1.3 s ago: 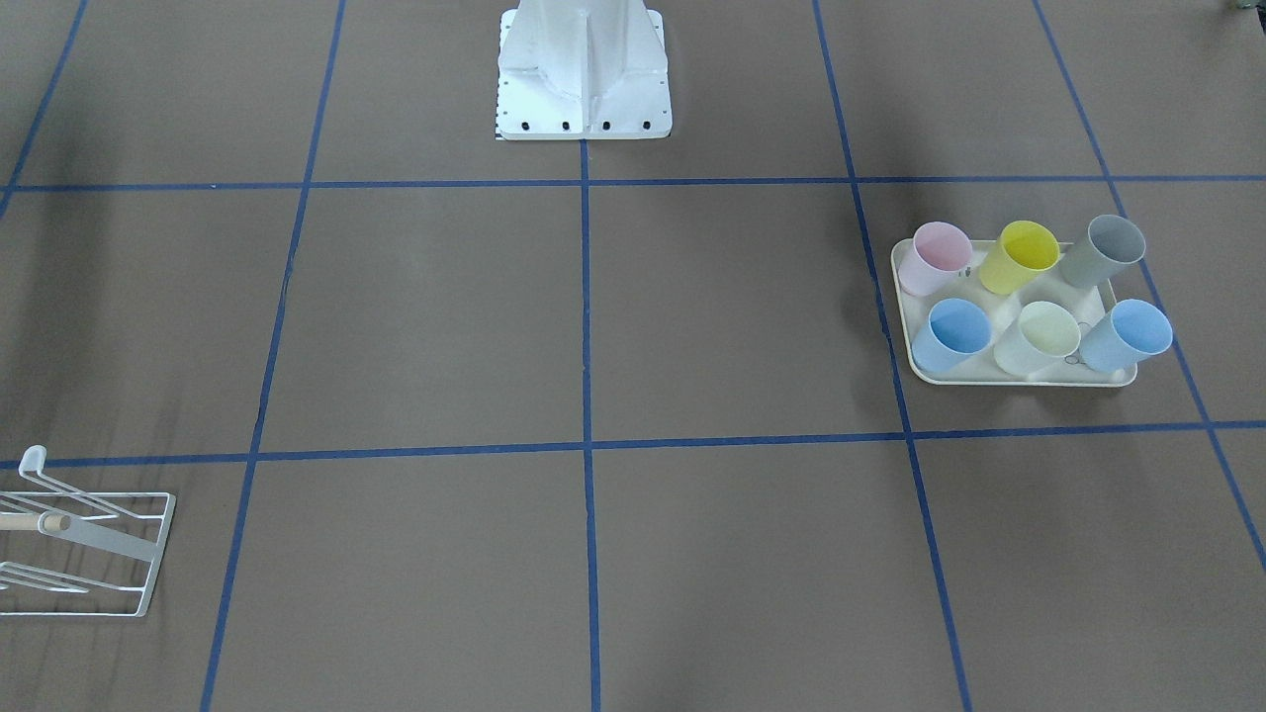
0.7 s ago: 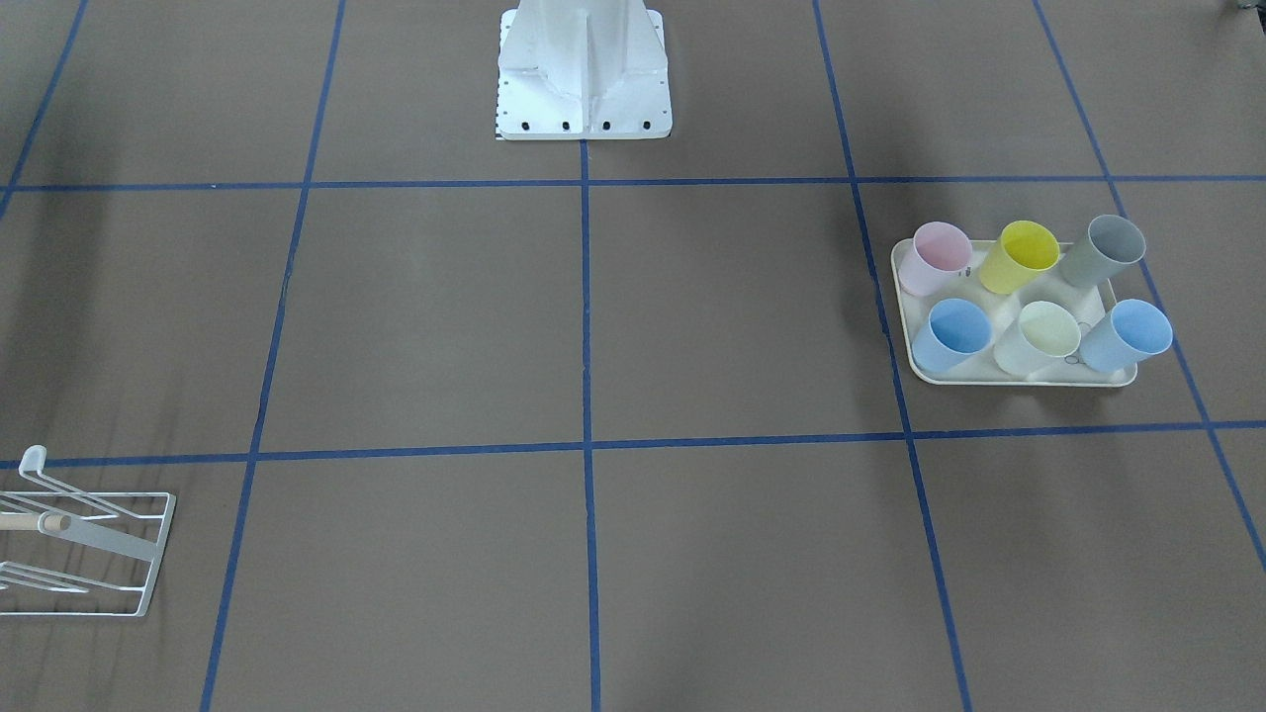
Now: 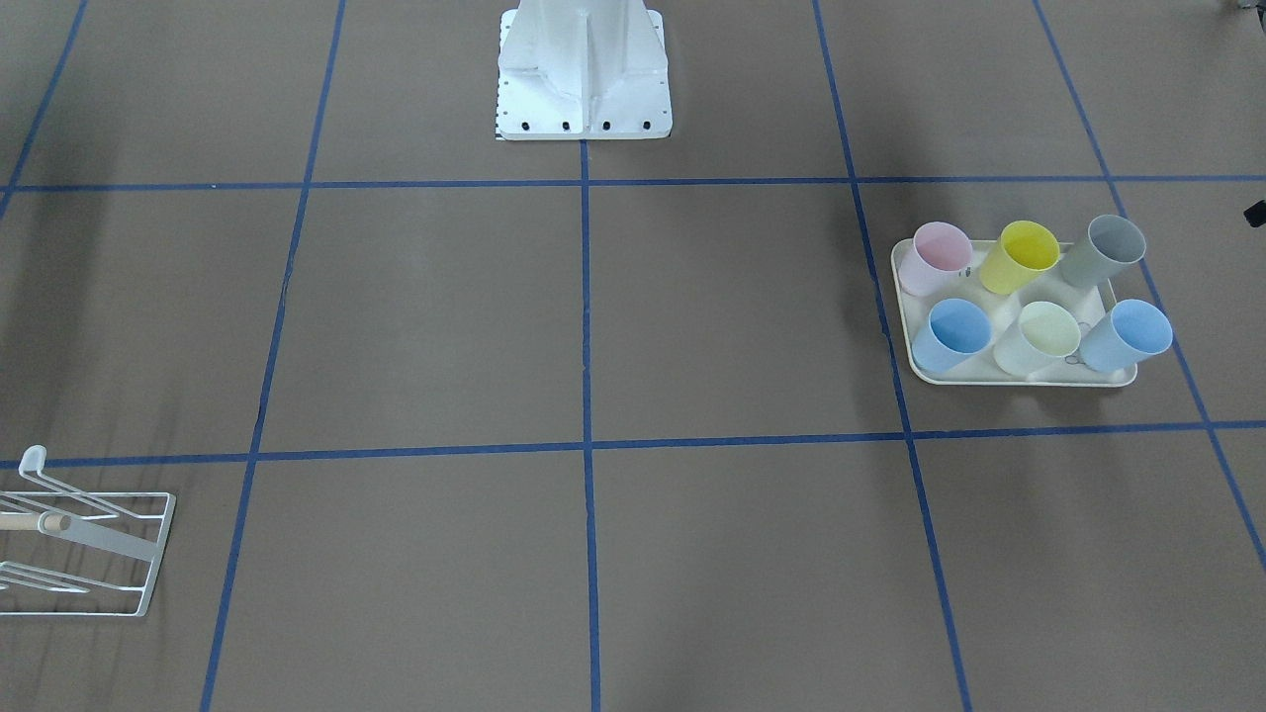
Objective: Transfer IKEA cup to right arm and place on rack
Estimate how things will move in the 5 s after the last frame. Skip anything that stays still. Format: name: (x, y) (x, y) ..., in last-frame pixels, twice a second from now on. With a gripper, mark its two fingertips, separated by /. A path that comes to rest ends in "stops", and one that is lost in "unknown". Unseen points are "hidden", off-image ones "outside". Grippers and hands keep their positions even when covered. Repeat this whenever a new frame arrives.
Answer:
grey cup: (1102, 251) (1102, 251) (1102, 251) (1102, 251) (1102, 250) (1102, 249) (1102, 247) (1105, 233) (1108, 216) (1029, 202) (914, 197)
robot's left gripper: outside/(1253, 220) (1209, 239)/(1149, 232) (1200, 249)/(1142, 243) (1195, 252)/(1138, 245) (1166, 254)/(1116, 245) (1129, 252)/(1126, 251) (1145, 245)/(1144, 244) (1199, 220)/(1198, 220) (1177, 205)/(1176, 205) (1062, 192)/(1061, 192) (937, 193)/(936, 193)
robot's right gripper: outside outside outside outside outside outside outside outside outside (155, 351)/(83, 388) (316, 324)/(247, 361)

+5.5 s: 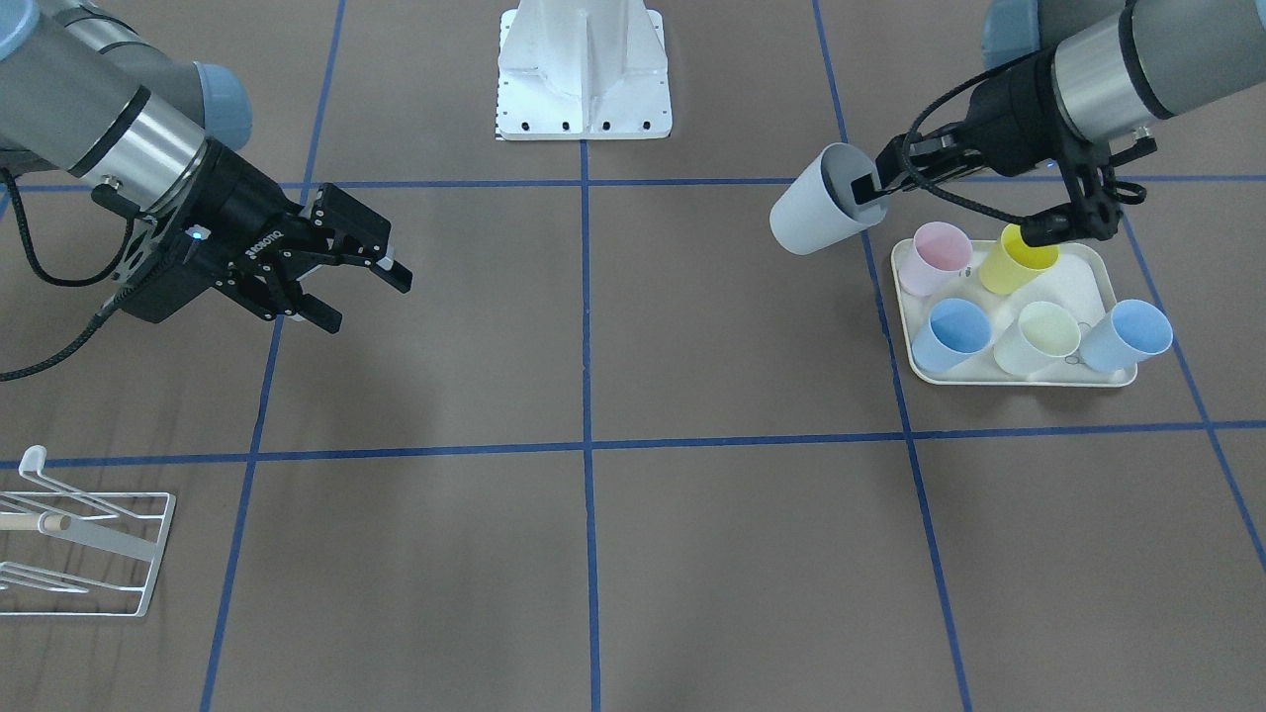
grey cup: (825, 200) (783, 231) (740, 263) (708, 258) (686, 214) (664, 170) (646, 127) (631, 83) (627, 74) (622, 65) (618, 56)
robot's left gripper: (862, 194)/(861, 194) (815, 227)/(813, 227) (764, 262)/(763, 262) (712, 265)/(711, 265) (706, 230)/(706, 231) (693, 162)/(693, 162) (663, 99)/(663, 99) (658, 65)/(658, 66) (659, 55)/(659, 57) (648, 37)/(648, 38) (647, 37)/(647, 38)
robot's right gripper: (402, 289)/(336, 327) (481, 259)/(430, 301) (495, 227)/(454, 272) (507, 203)/(470, 253) (528, 165)/(496, 225) (546, 120)/(530, 196) (572, 73)/(562, 163) (583, 48)/(578, 144) (578, 30)/(583, 131) (580, 26)/(594, 127) (579, 17)/(597, 119)

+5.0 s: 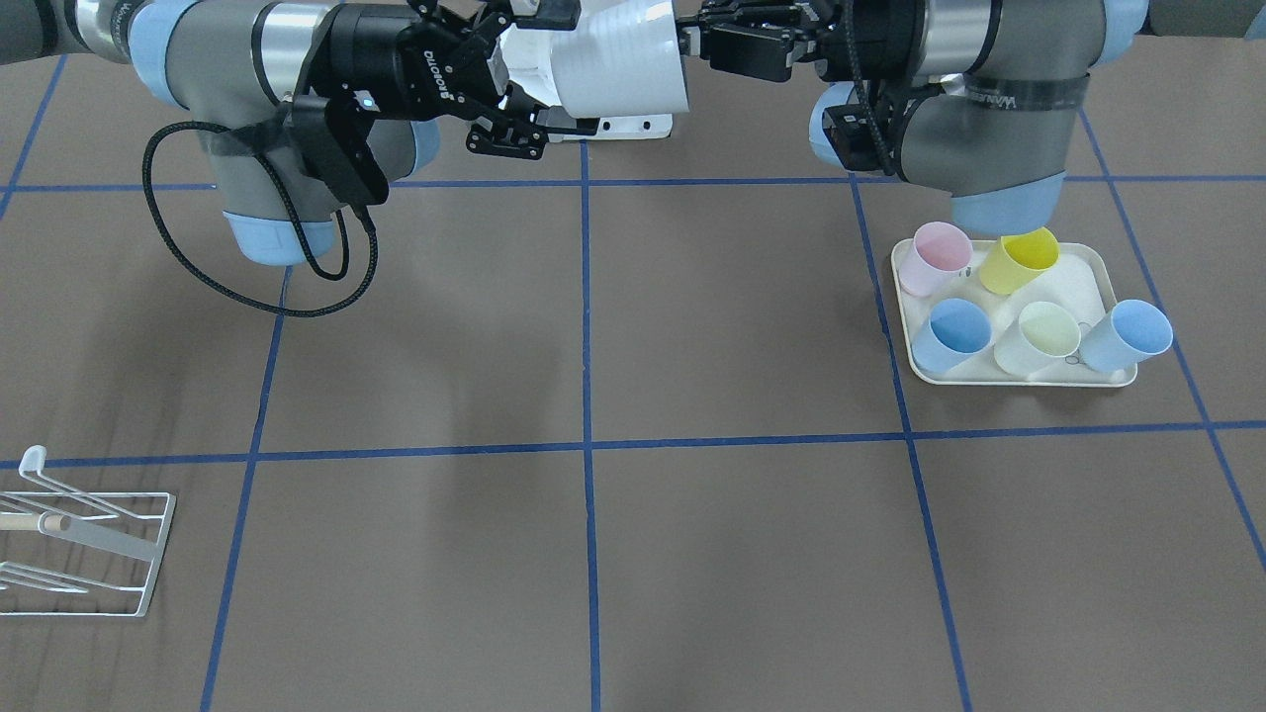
grey cup: (617, 55) (616, 54) (615, 53) (590, 80) (472, 213) (354, 347) (218, 386) (72, 382) (45, 385) (18, 388) (8, 402)
robot's left gripper: (647, 37)/(647, 38) (646, 35)/(646, 36) (650, 38)/(651, 42) (683, 31)/(697, 60) (765, 122)/(786, 125) (810, 210)/(819, 200) (824, 250)/(825, 246) (858, 282)/(852, 281) (1019, 340)/(998, 331) (1150, 389)/(1105, 385) (1191, 394)/(1140, 393)
robot's right gripper: (579, 18)/(597, 119) (588, 25)/(603, 111) (587, 31)/(602, 108) (579, 39)/(595, 115) (531, 187)/(530, 248) (384, 340)/(358, 386) (190, 379)/(145, 409) (47, 364)/outside outside outside outside

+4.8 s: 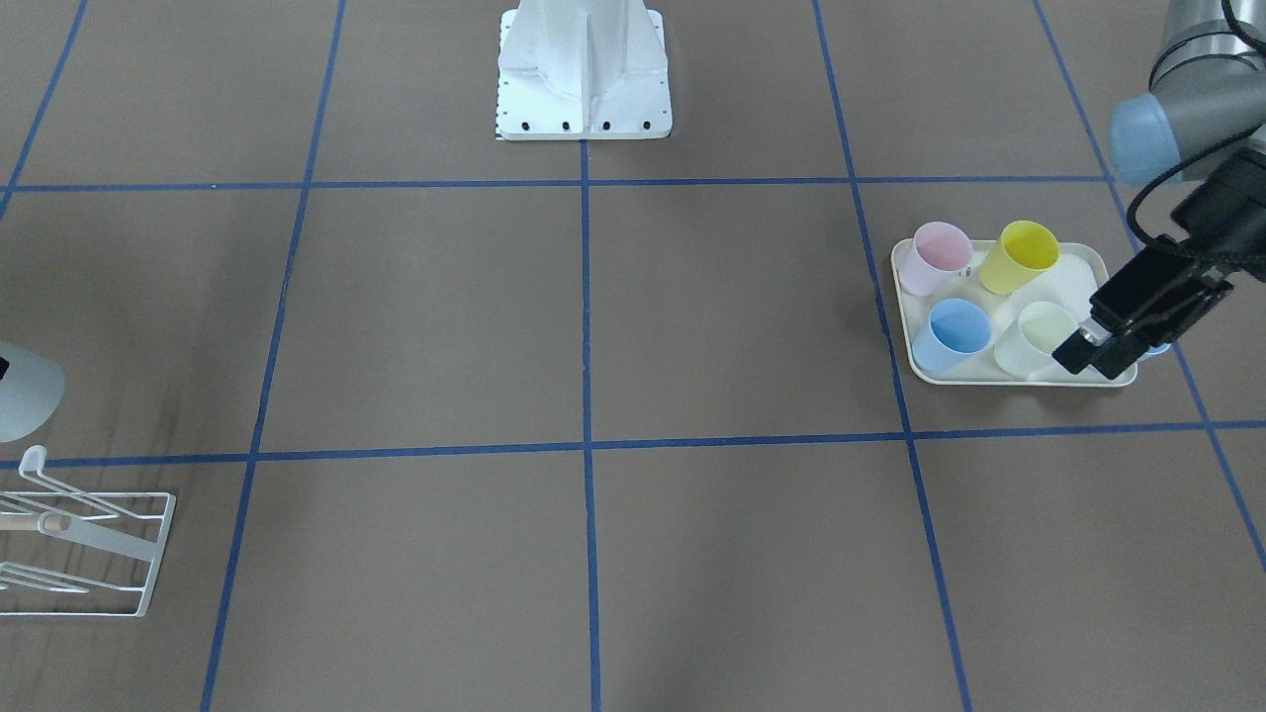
grey cup: (4, 390) (12, 416) (21, 442) (30, 464) (44, 468) (57, 473) stops
yellow cup: (1019, 257) (1019, 257) (1019, 257) (1019, 257) (1019, 257) (1019, 257) (1019, 257) (1019, 257) (1027, 249) (1035, 240) (1044, 232)
robot's left gripper: (1185, 396)/(1134, 395) (1192, 390)/(1140, 389) (1191, 386)/(1139, 386) (1194, 381)/(1139, 381) (1207, 353)/(1144, 353) (1168, 274)/(1102, 278) (1147, 244)/(1082, 248) (1109, 242)/(1045, 244) (1080, 245)/(1021, 245) (1051, 247)/(1029, 247) (1065, 230)/(1064, 230)
robot's right gripper: outside outside (19, 455)/outside (33, 459)/outside (47, 453)/outside (52, 449)/outside (59, 444)/outside (62, 435)/outside (70, 412)/outside stops

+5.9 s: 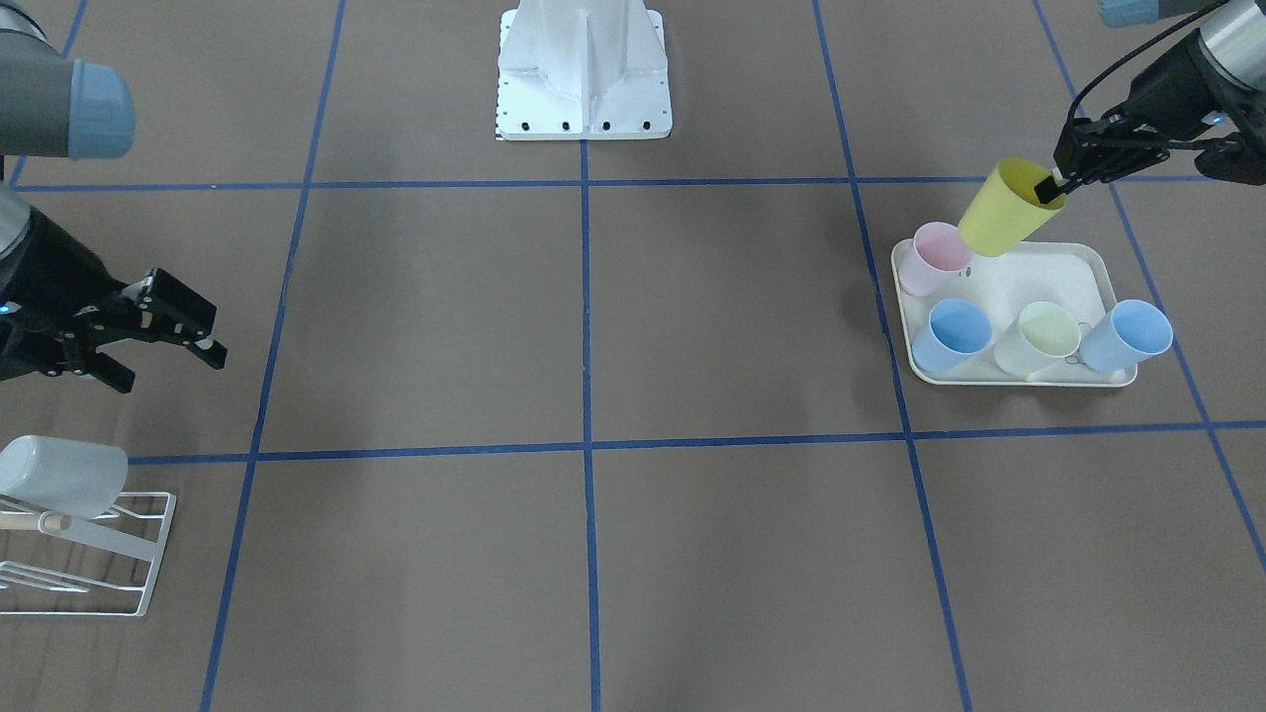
yellow cup: (1009, 208) (883, 190) (757, 172) (631, 154) (597, 111) (571, 66) (548, 26) (547, 26) (546, 26) (507, 96) (463, 177)
robot's left gripper: (1043, 199)/(1041, 198) (866, 193)/(864, 193) (735, 190)/(734, 190) (660, 148)/(659, 148) (617, 66)/(617, 66) (598, 20)/(597, 20) (583, 4)/(583, 5) (584, 7)/(583, 7) (591, 4)/(590, 5) (681, 42)/(688, 41) (834, 170)/(823, 159)
robot's right gripper: (212, 363)/(125, 386) (335, 298)/(274, 329) (372, 213)/(338, 262) (413, 118)/(415, 188) (449, 8)/(482, 96) outside/(528, 78) outside/(542, 77) outside/(546, 69) outside/(545, 64) (497, 9)/(524, 81) (447, 144)/(451, 203)

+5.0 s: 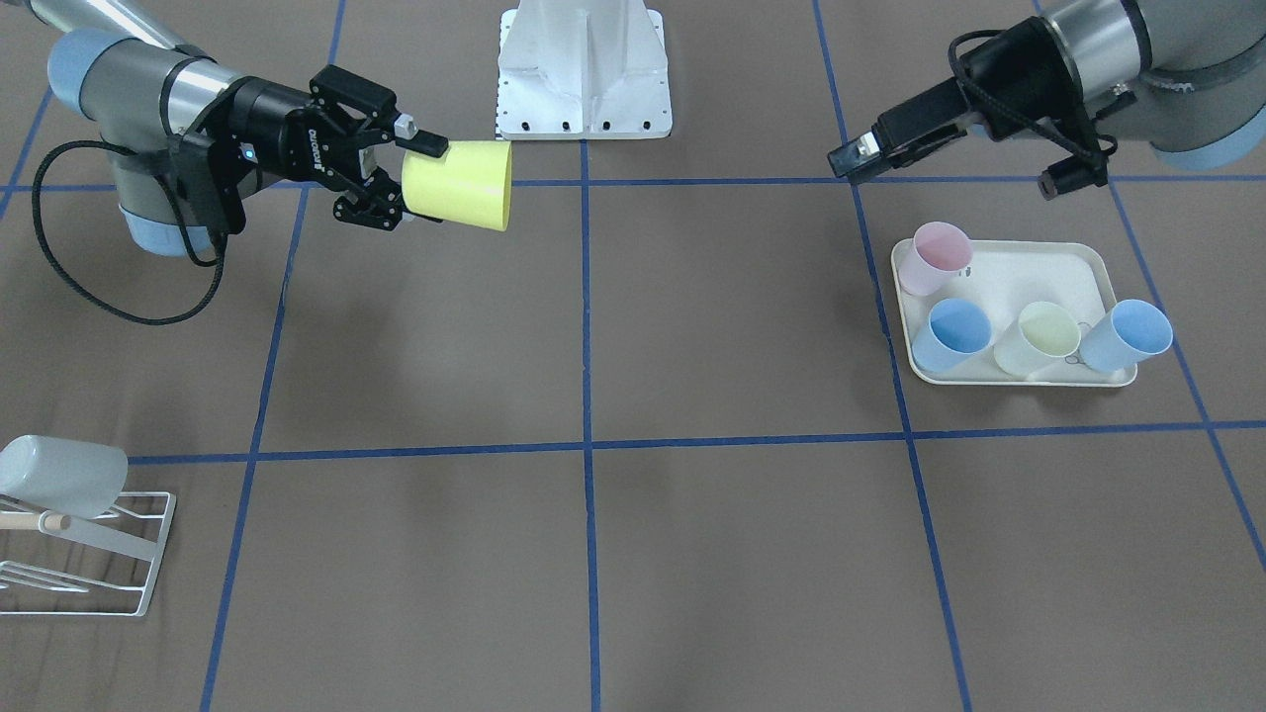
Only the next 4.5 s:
yellow cup: (459, 184) (260, 293) (125, 368) hidden hidden hidden hidden hidden hidden hidden
robot's left gripper: (845, 177)/(832, 167) (951, 241)/(922, 231) (1037, 297)/(991, 286) (1098, 309)/(1031, 309) (1121, 282)/(1045, 287) (1120, 273)/(1044, 278) stops
robot's right gripper: (441, 156)/(442, 214) (304, 284)/(279, 332) (57, 352)/(1, 396) outside outside outside outside outside outside outside

